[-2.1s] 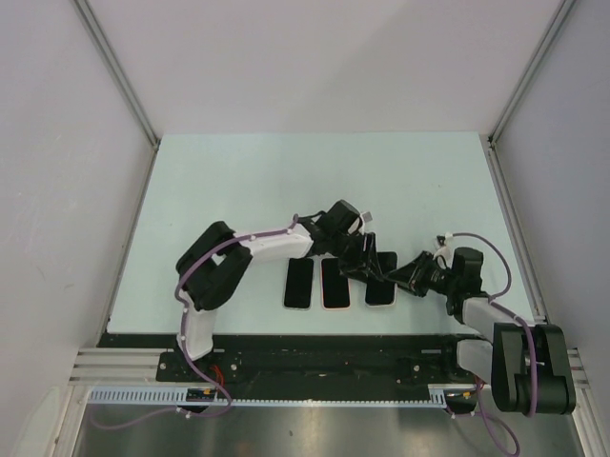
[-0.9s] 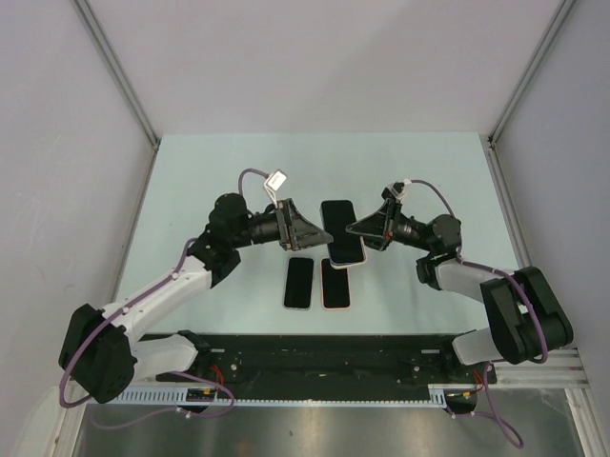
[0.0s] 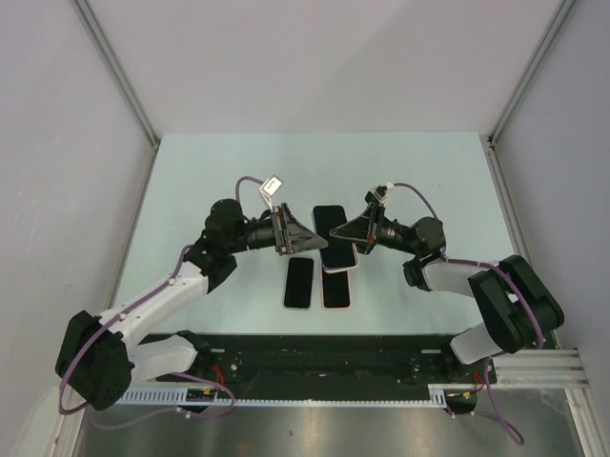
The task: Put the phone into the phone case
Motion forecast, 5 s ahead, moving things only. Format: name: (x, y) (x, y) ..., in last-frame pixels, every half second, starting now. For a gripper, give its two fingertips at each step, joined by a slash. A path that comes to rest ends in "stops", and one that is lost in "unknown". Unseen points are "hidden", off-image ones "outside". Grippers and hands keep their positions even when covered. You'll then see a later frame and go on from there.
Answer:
black phone in pale pink case: (335, 238) (337, 229) (334, 227) (332, 228) (330, 230) (330, 231) (333, 237) (335, 243) (336, 247) (337, 252) (339, 257)
robot's left gripper: (324, 243)/(327, 242) (323, 244)/(325, 244) (327, 247)/(327, 247) (322, 244)/(324, 243) (325, 241)/(326, 241) (326, 243)/(326, 243) (309, 240)/(315, 235) (308, 236)/(315, 230) (315, 227)/(315, 227) (319, 229)/(319, 229) (321, 237)/(321, 237)
robot's right gripper: (330, 232)/(329, 233) (331, 222)/(330, 224) (328, 220)/(326, 224) (326, 222)/(325, 224) (322, 224)/(321, 226) (324, 221)/(321, 228) (326, 233)/(325, 235) (327, 236)/(326, 238) (327, 240)/(325, 245) (333, 236)/(330, 243) (337, 237)/(335, 241)

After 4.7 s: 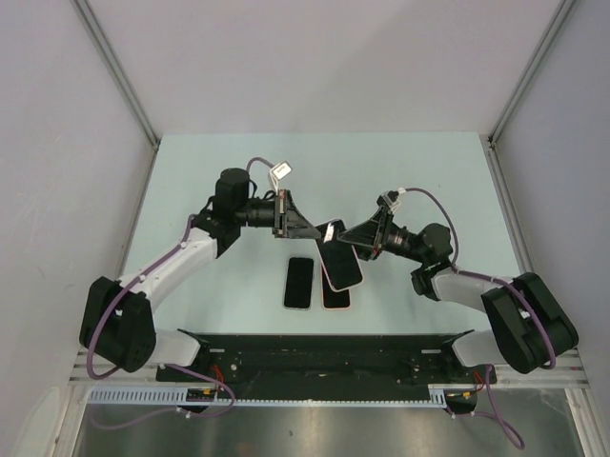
black phone in pale pink case: (338, 255) (339, 259) (336, 252) (336, 262) (334, 269) (334, 267) (336, 267) (334, 263) (333, 260) (330, 259) (330, 264)
robot's left gripper: (320, 235)/(320, 235) (320, 239)/(321, 238) (328, 247)/(330, 245) (334, 254)/(334, 254) (332, 262)/(332, 262) (333, 260)/(333, 260) (333, 260)/(334, 260) (331, 257)/(332, 257) (330, 254)/(331, 254) (328, 253)/(329, 253) (327, 258)/(328, 258)
robot's right gripper: (337, 235)/(335, 240) (335, 242)/(335, 242) (334, 236)/(334, 236) (343, 232)/(344, 238) (344, 239)/(344, 244) (344, 240)/(344, 240) (347, 243)/(347, 243) (348, 255)/(350, 253) (351, 265)/(349, 263) (346, 262)/(346, 261) (353, 250)/(356, 251)

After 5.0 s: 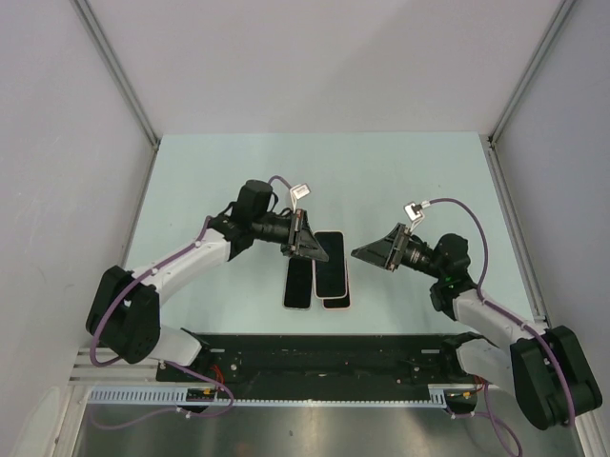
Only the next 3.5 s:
black phone in pale pink case: (330, 265) (333, 267) (336, 269) (351, 259) (370, 270) (375, 283) stops
robot's left gripper: (327, 258)/(328, 258) (331, 261)/(331, 261) (332, 265)/(333, 265) (322, 263)/(335, 263) (288, 225)/(311, 235) (274, 222)/(300, 232) (271, 219)/(299, 229) (251, 208)/(278, 222)
robot's right gripper: (352, 251)/(355, 252) (346, 251)/(346, 252) (343, 252)/(343, 252) (361, 237)/(362, 237) (381, 260)/(381, 260) (382, 264)/(384, 265) (389, 233)/(412, 241) (406, 228)/(429, 233)

